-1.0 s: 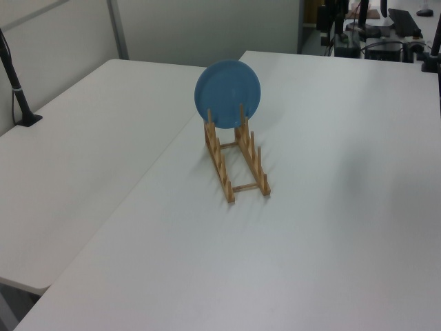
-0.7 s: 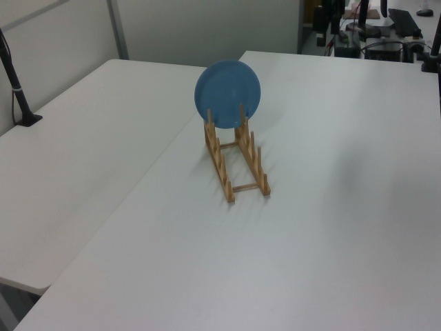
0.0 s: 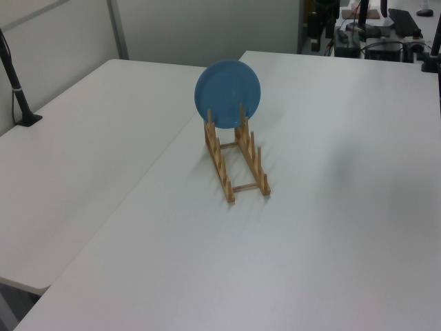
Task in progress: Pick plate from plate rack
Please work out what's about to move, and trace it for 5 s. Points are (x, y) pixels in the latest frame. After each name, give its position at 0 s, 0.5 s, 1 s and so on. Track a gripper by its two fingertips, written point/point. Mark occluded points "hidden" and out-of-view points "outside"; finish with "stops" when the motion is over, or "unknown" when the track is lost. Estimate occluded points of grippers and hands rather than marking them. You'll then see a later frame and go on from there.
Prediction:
blue plate: (227, 94) (227, 94) (227, 94) (227, 94) (227, 94) (227, 94) (227, 94) (224, 95) (220, 90) (222, 67) (248, 40)
robot gripper: (315, 50)/(329, 37) (315, 50)/(329, 37) (314, 50)/(329, 37) (298, 44)/(311, 32) (261, 48)/(272, 35) (239, 66)/(247, 54) (231, 69)/(237, 61) (231, 68)/(235, 66) (230, 61)/(233, 61) (234, 37)/(237, 37) (259, 12)/(261, 11)

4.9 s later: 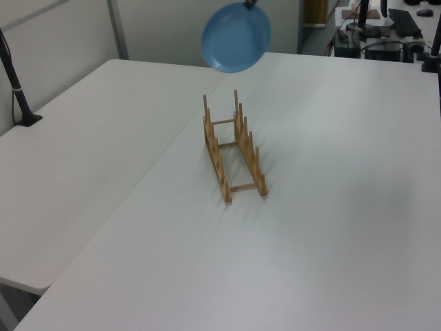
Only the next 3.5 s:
blue plate: (236, 37) (295, 54) (316, 87) (300, 117) (299, 126) stops
robot gripper: (248, 8)/(251, 7) (302, 34)/(304, 33) (319, 74)/(322, 72) (306, 102)/(310, 98) (305, 108)/(314, 96) (307, 99)/(314, 93) (307, 77)/(317, 66) (320, 54)/(330, 45)

